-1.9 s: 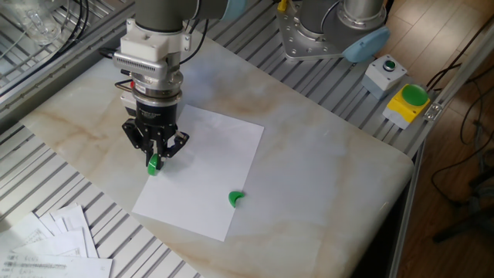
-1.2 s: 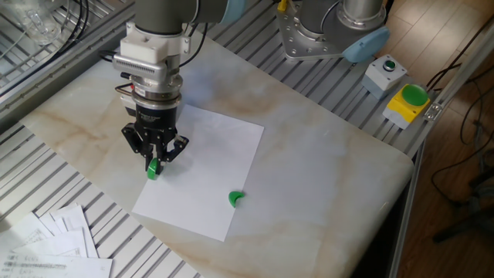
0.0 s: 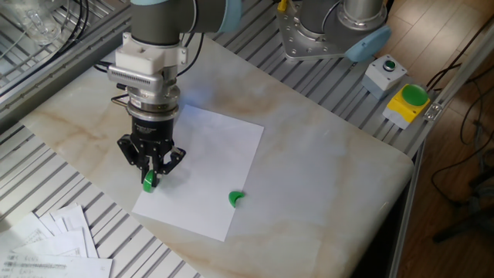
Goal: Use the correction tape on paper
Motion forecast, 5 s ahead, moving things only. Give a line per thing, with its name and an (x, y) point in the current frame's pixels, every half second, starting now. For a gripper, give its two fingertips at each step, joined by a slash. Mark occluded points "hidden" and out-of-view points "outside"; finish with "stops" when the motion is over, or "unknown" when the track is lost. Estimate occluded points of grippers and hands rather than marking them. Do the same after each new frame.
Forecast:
green correction tape dispenser: (149, 180) (150, 176) (152, 172) (158, 158) (156, 151) (150, 141) (150, 137) (150, 134) (151, 129) (154, 121) (154, 121)
gripper: (155, 183)/(147, 181) (154, 185)/(146, 183) (158, 174)/(150, 171) (164, 164)/(156, 161) (163, 156)/(155, 154) (155, 145)/(147, 145) (147, 138)/(139, 138) (150, 140)/(142, 140) (157, 132)/(149, 131) (160, 125)/(152, 124) (160, 125)/(152, 123)

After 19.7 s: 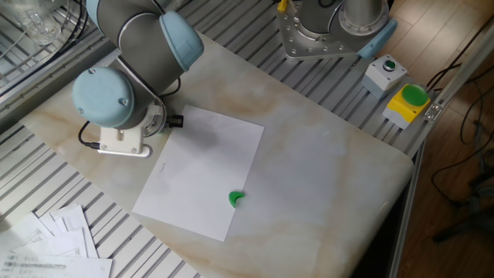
green correction tape dispenser: (157, 126) (158, 125) (159, 125) (158, 135) (156, 148) (147, 152) (149, 158) (153, 161) (155, 162) stops
gripper: (166, 123)/(153, 122) (166, 123)/(153, 122) (165, 120)/(157, 119) (170, 133)/(161, 132) (162, 151)/(153, 149) (155, 155)/(146, 154) (155, 164)/(146, 163) (161, 164)/(152, 163) (163, 165)/(155, 164) stops

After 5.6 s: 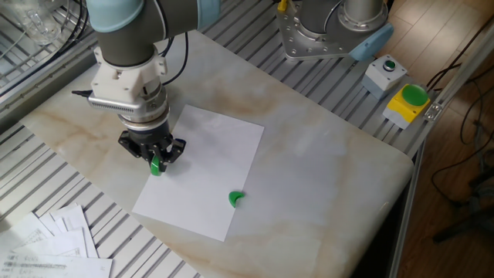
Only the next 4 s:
green correction tape dispenser: (155, 164) (155, 165) (154, 168) (151, 174) (149, 181) (147, 174) (149, 164) (159, 164) (163, 165)
white paper sheet: (202, 169) (202, 169) (202, 169) (202, 169) (202, 169) (200, 166) (202, 162) (214, 163) (221, 164)
gripper: (163, 169)/(155, 168) (163, 172)/(154, 171) (161, 175)/(153, 174) (159, 180)/(151, 178) (158, 185)/(149, 183) (157, 185)/(148, 183) (157, 164)/(149, 163) (168, 163)/(160, 162) (167, 166)/(159, 165)

